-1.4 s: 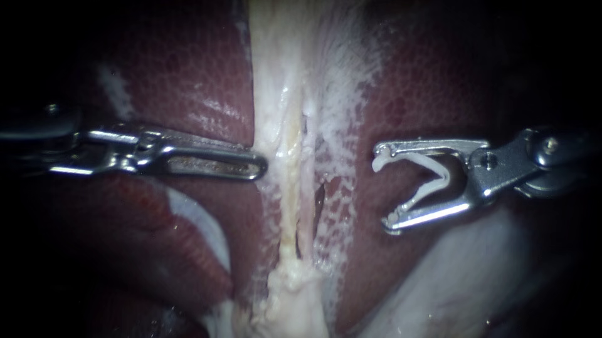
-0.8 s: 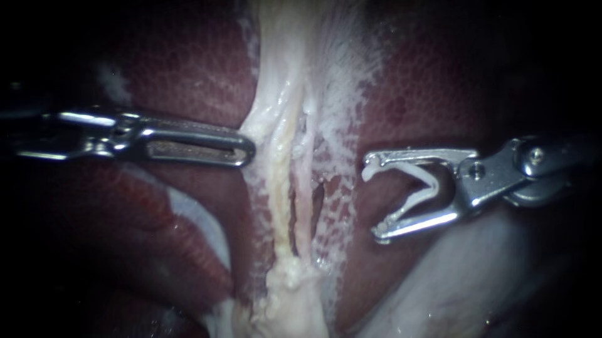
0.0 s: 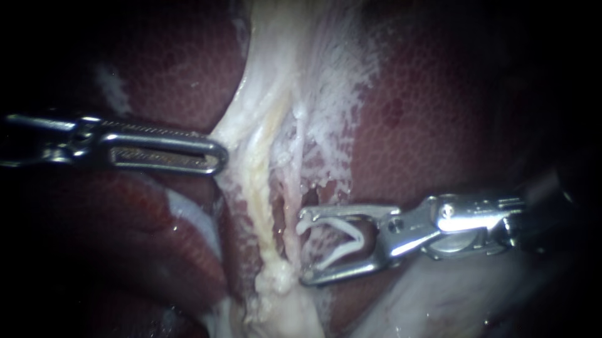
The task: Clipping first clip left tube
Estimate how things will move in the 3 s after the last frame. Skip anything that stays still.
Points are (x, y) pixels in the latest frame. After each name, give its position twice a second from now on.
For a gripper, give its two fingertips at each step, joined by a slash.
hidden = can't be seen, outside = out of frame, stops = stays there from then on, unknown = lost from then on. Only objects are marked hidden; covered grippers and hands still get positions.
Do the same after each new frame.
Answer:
white surgical clip: (330, 242) (311, 250) (292, 258) (281, 262) (270, 266) (262, 270) (258, 270)
right gripper: (300, 214)/(303, 282) (282, 225)/(285, 290) (263, 237)/(268, 299) (252, 243)/(260, 304) (238, 247)/(249, 307) (229, 255)/(238, 306) (226, 267)/(231, 291)

